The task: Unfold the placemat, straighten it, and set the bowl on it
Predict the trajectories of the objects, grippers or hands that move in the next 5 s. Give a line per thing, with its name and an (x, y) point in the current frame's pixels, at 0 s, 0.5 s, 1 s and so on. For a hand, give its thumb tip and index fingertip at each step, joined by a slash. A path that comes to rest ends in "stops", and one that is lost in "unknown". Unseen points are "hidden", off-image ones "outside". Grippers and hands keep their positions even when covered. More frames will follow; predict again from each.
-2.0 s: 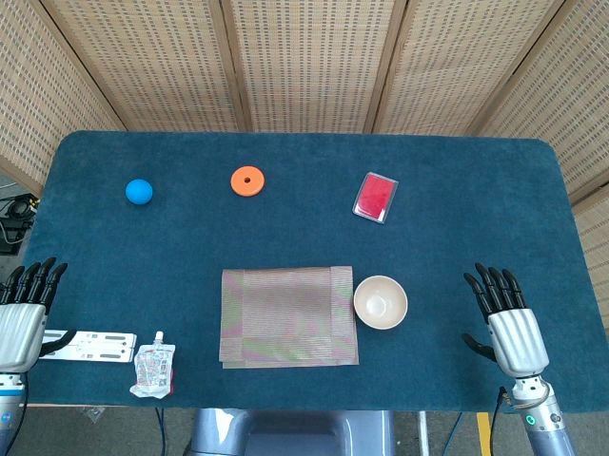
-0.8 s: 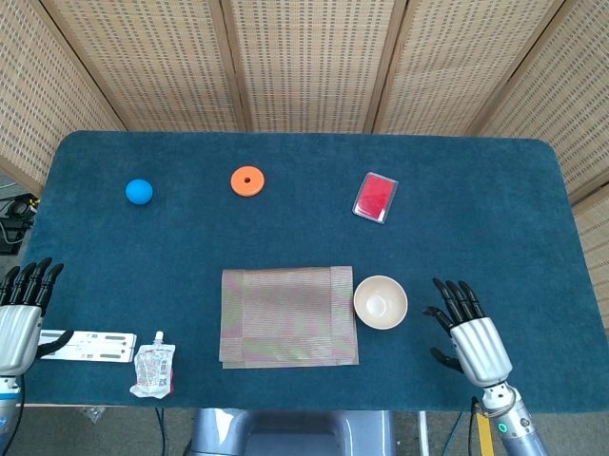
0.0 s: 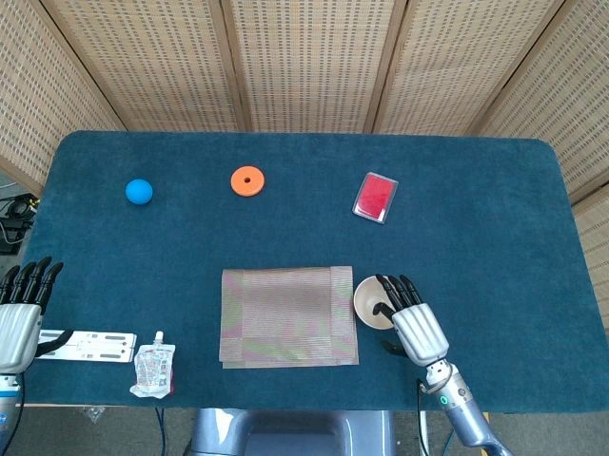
beige bowl: (381, 302) (381, 302) (380, 296) (393, 289) (453, 264) (489, 259) (490, 266) (493, 276) stops
left robot hand: (71, 331)/(62, 264) (71, 330)/(61, 263) (70, 330)/(60, 262) (70, 329)/(59, 261) (72, 329)/(61, 262) (73, 330)/(63, 263) (74, 331)/(65, 264) (74, 331)/(65, 264) (76, 331)/(68, 264) (137, 336)/(149, 289) (182, 350)/(203, 308)
right robot hand: (383, 343)/(374, 313) (380, 333)/(375, 313) (382, 326)/(383, 317) (393, 320)/(391, 312) (446, 295)/(447, 286) (477, 287)/(482, 280) (481, 293)/(487, 284) (483, 303)/(485, 280) (487, 321)/(490, 275) (491, 322)/(493, 275) (493, 321)/(497, 275)

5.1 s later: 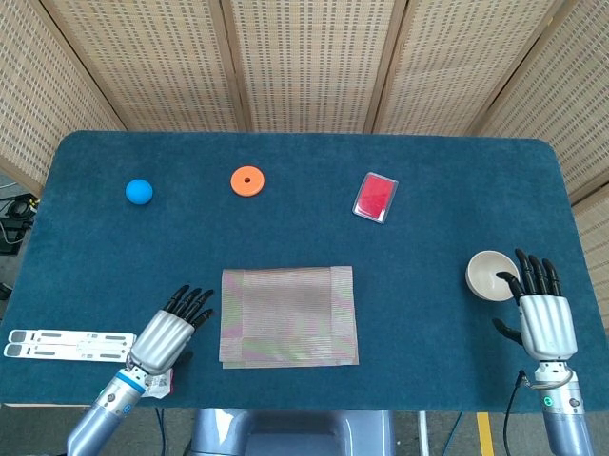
brown woven placemat: (288, 317) (288, 317) (288, 317) (289, 317) (290, 316) (291, 316) (291, 315) (290, 316) (289, 315) (288, 304) (289, 284)
left robot hand: (190, 353)/(212, 312) (204, 360)/(223, 330) (215, 361)/(227, 344) (222, 360)/(230, 350) (224, 361)/(231, 352) (227, 359)/(232, 352) (227, 355)/(231, 349) (225, 340)/(230, 332) (229, 295)/(234, 286) (232, 247)/(237, 238) (228, 207)/(232, 197)
right robot hand: (494, 320)/(498, 275) (495, 318)/(499, 274) (495, 318)/(499, 273) (496, 318)/(500, 273) (495, 318)/(499, 273) (494, 318)/(498, 273) (493, 318)/(498, 274) (496, 317)/(501, 273) (505, 313)/(511, 270) (513, 309)/(520, 266) (517, 306)/(524, 264)

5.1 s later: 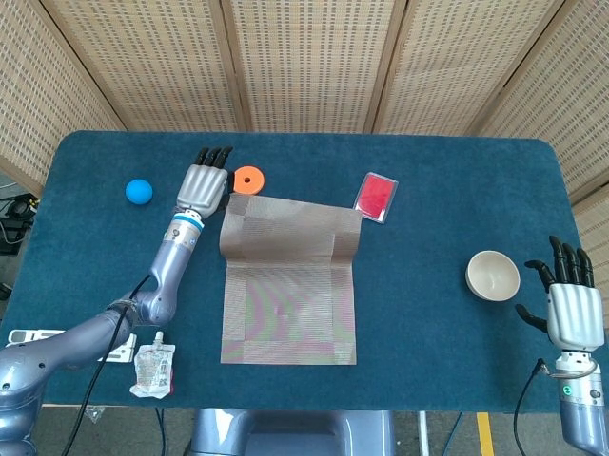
left robot hand: (227, 199)/(231, 189) (224, 207)/(232, 160) (188, 254)/(196, 201) (141, 314)/(146, 252) (124, 327)/(127, 262) (121, 325)/(124, 260) (120, 323)/(121, 258) (119, 323)/(120, 257) stops
right robot hand: (518, 306)/(525, 264) (515, 307)/(523, 265) (503, 312)/(509, 266) (484, 321)/(485, 267) (444, 337)/(437, 281) (394, 359)/(378, 307) (368, 363)/(354, 310) (356, 367)/(343, 312) (351, 368)/(338, 313) (346, 368)/(334, 311) (340, 358)/(332, 304)

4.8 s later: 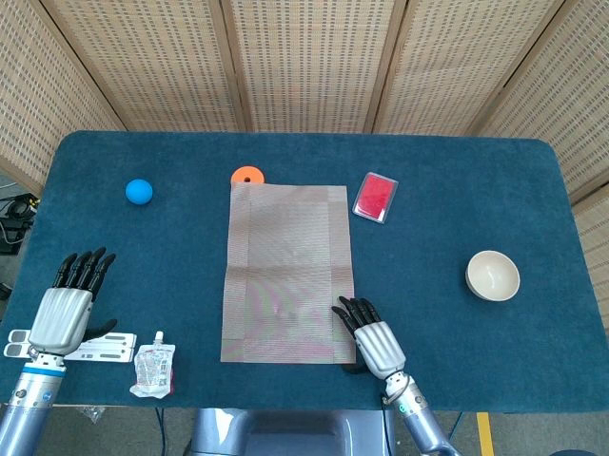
brown woven placemat: (289, 275) (287, 271) (287, 271) (287, 271) (288, 271) (298, 273) (329, 283) (352, 287) stops
left robot hand: (115, 321)/(115, 255) (117, 321)/(116, 256) (118, 322)/(117, 256) (118, 322)/(118, 256) (118, 322)/(117, 256) (120, 322)/(119, 256) (121, 322)/(122, 257) (124, 322)/(127, 258) (128, 323)/(132, 259) (149, 313)/(158, 251) (188, 295)/(206, 239)
right robot hand: (343, 366)/(332, 308) (337, 347)/(331, 299) (342, 344)/(340, 329) (343, 343)/(344, 334) (349, 342)/(347, 334) (371, 331)/(372, 323) (427, 306)/(428, 297) (455, 288)/(456, 278) (468, 288)/(470, 261) (481, 299)/(490, 251) (495, 306)/(510, 257)

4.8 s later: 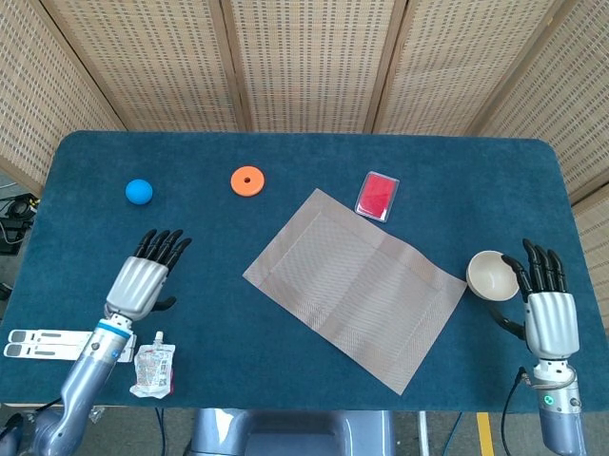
brown woven placemat: (354, 289) (354, 289) (354, 289) (354, 289) (354, 289) (354, 289) (348, 289) (335, 298) (327, 311) (326, 320) (325, 325)
left robot hand: (174, 299)/(190, 239) (209, 288)/(230, 239) (233, 282)/(256, 242) (246, 279)/(269, 248) (258, 276)/(272, 261) (259, 276)/(267, 268) (251, 278)/(256, 272) (235, 309)/(242, 301) (228, 343)/(236, 335) (234, 366)/(243, 359) (234, 375)/(244, 369)
right robot hand: (490, 306)/(502, 257) (503, 306)/(521, 255) (511, 305)/(532, 253) (514, 304)/(536, 252) (513, 304)/(535, 252) (511, 305)/(532, 253) (508, 306)/(530, 254) (502, 309)/(522, 257) stops

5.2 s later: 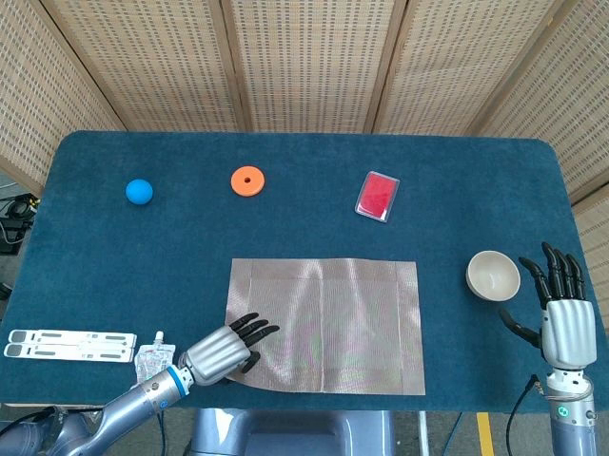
beige bowl: (493, 276) (493, 276) (493, 276) (493, 276) (493, 276) (491, 273) (485, 266) (449, 266) (373, 284) (333, 300) (325, 304)
left robot hand: (233, 377)/(244, 370) (220, 376)/(252, 336) (196, 347)/(220, 294) (177, 326)/(193, 270) (176, 325)/(193, 269) (177, 324)/(193, 268) (176, 323)/(192, 267) (176, 323)/(191, 267) (173, 320)/(186, 264) (167, 317)/(179, 259) (166, 317)/(178, 259)
right robot hand: (501, 309)/(520, 258) (497, 310)/(513, 258) (492, 300)/(502, 258) (487, 299)/(493, 270) (482, 304)/(487, 278) (481, 299)/(486, 281) (475, 292)/(479, 282) (440, 295)/(443, 287) (370, 315)/(372, 307) (337, 331)/(337, 320) (342, 335)/(335, 312)

